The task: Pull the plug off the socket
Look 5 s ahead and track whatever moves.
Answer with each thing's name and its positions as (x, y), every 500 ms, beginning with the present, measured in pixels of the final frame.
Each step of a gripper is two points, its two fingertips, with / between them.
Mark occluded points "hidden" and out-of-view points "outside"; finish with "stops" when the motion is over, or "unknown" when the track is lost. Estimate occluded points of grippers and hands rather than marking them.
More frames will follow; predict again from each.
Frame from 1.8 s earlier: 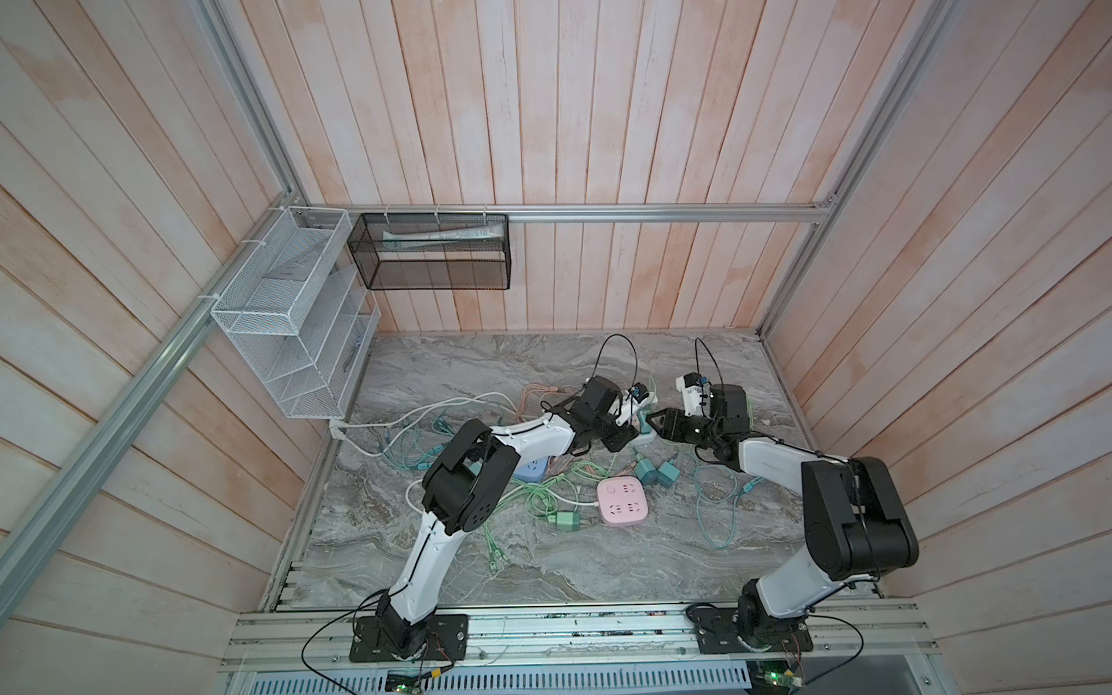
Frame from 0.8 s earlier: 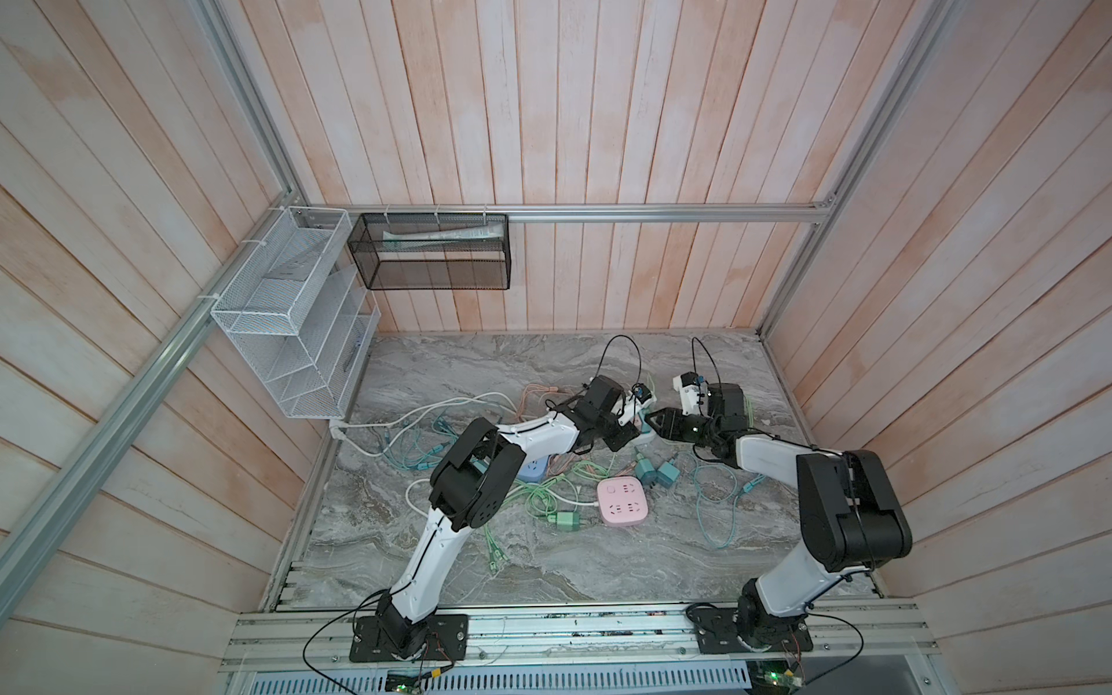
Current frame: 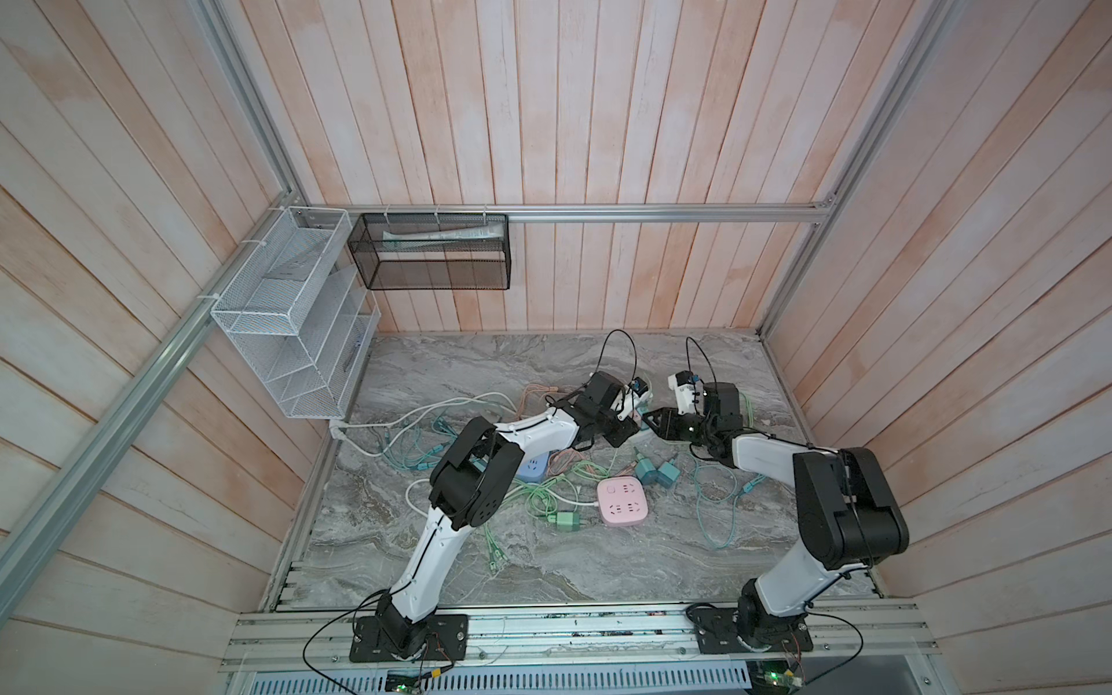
robot's left gripper: (625, 417)/(636, 428) (625, 415)/(636, 426) (603, 401)/(615, 410) (583, 400)/(596, 406) (579, 397)/(596, 403) (575, 397)/(597, 404) (596, 392)/(620, 404) (592, 404)/(614, 414) (594, 405)/(616, 416) stops

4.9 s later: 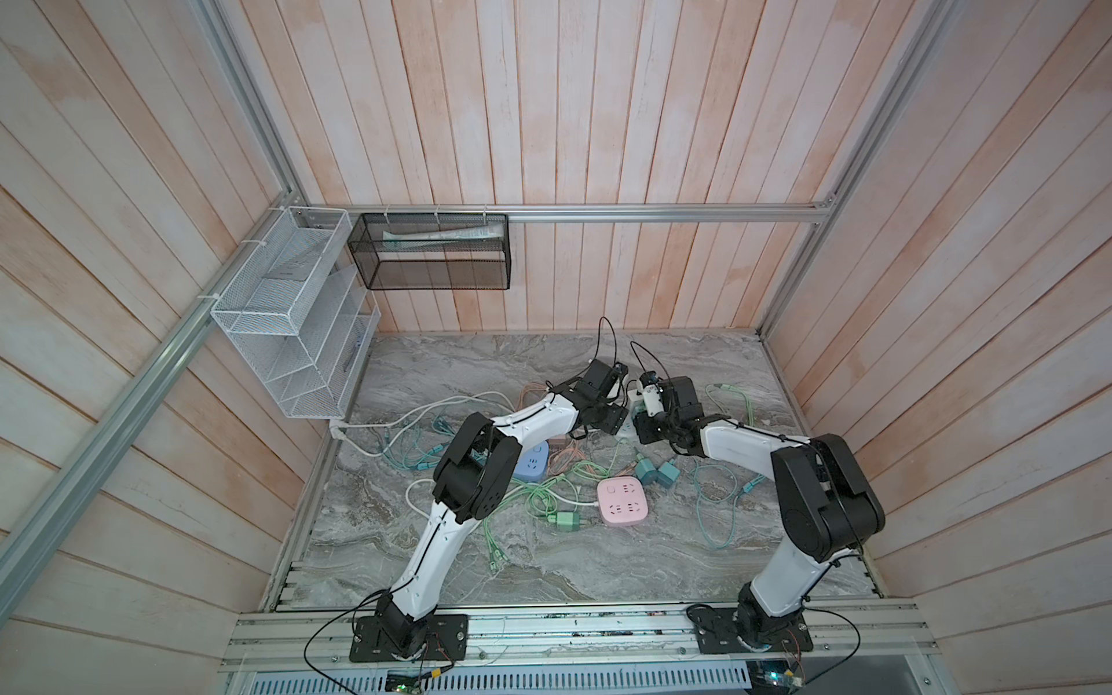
teal plug: (639, 414) (639, 414) (639, 414) (639, 414) (639, 415) (651, 413) (674, 419) (673, 424) stops
robot's right gripper: (634, 422)/(642, 420) (634, 422)/(642, 420) (636, 423)/(644, 421) (635, 422)/(644, 420) (634, 421)/(643, 418) (644, 408)/(652, 407) (665, 420)/(673, 421) (668, 425)/(675, 427) (669, 428)/(683, 433) (678, 421)/(696, 427) (643, 418)/(670, 416)

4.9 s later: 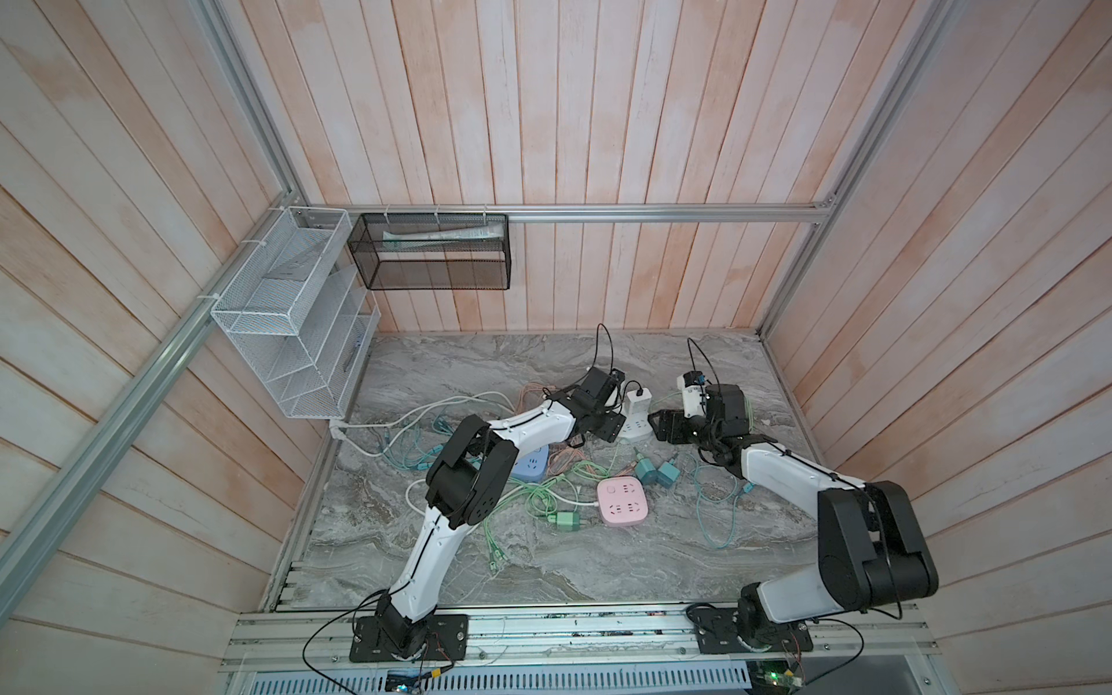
robot's right gripper: (650, 418)/(676, 417) (630, 415)/(659, 410) (625, 406)/(656, 401) (625, 407)/(651, 403) stops

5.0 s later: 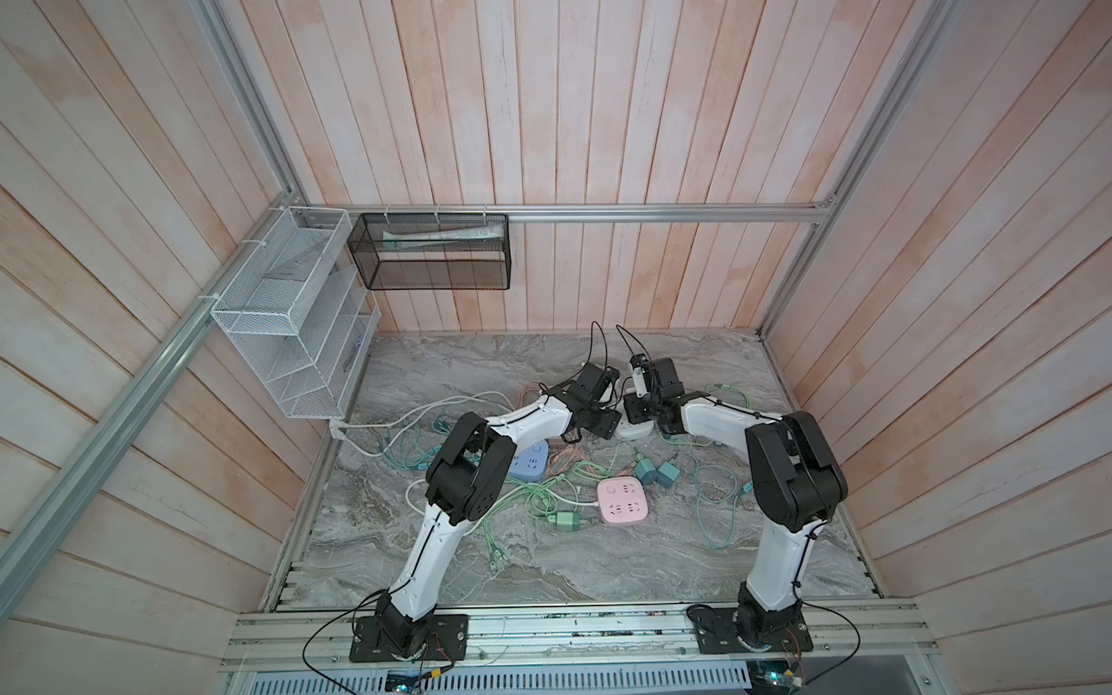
robot's right gripper: (624, 405)/(643, 401) (622, 407)/(640, 403) (620, 407)/(639, 403) (622, 407)/(639, 403) (622, 408)/(641, 403) (622, 407)/(641, 403) (622, 404)/(641, 399) (635, 398)/(653, 395) (649, 407)/(666, 407) (648, 407)/(664, 407) (645, 411)/(677, 412)

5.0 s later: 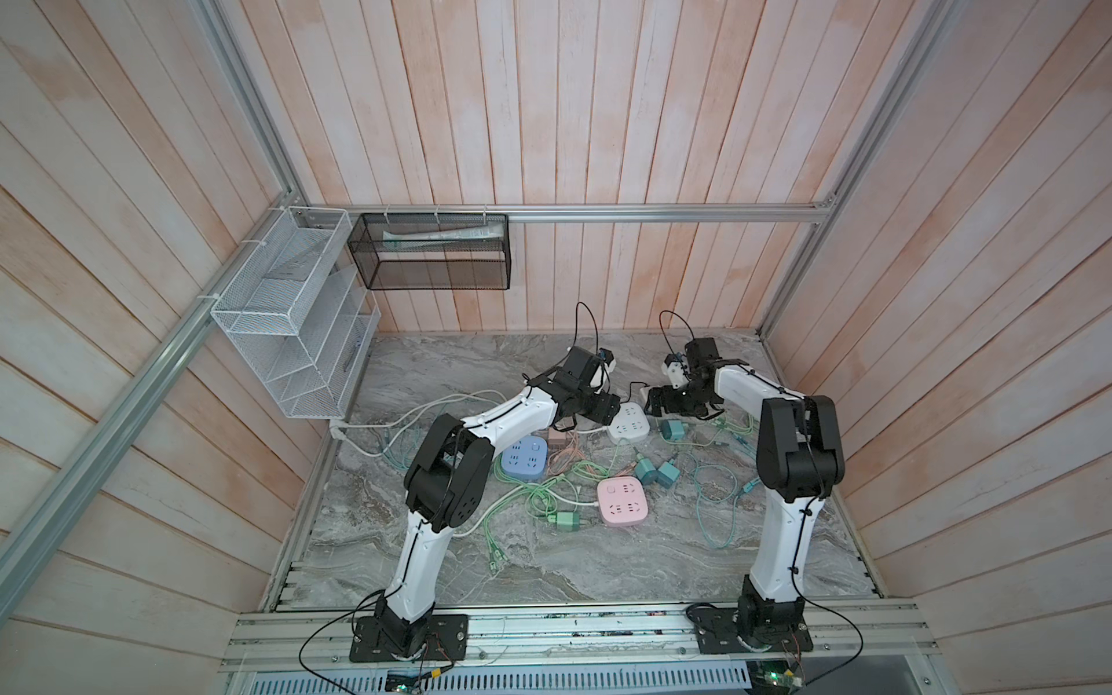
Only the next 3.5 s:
robot's left gripper: (593, 397)/(619, 409) (589, 404)/(617, 416) (578, 402)/(613, 416) (540, 409)/(578, 420) (484, 412)/(527, 416) (394, 437)/(438, 425) (394, 432)/(436, 423) (397, 427)/(439, 420)
robot's right gripper: (645, 411)/(677, 412) (652, 398)/(686, 398) (674, 405)/(713, 403) (717, 417)/(761, 422) (712, 430)/(754, 437) (712, 420)/(754, 426) stops

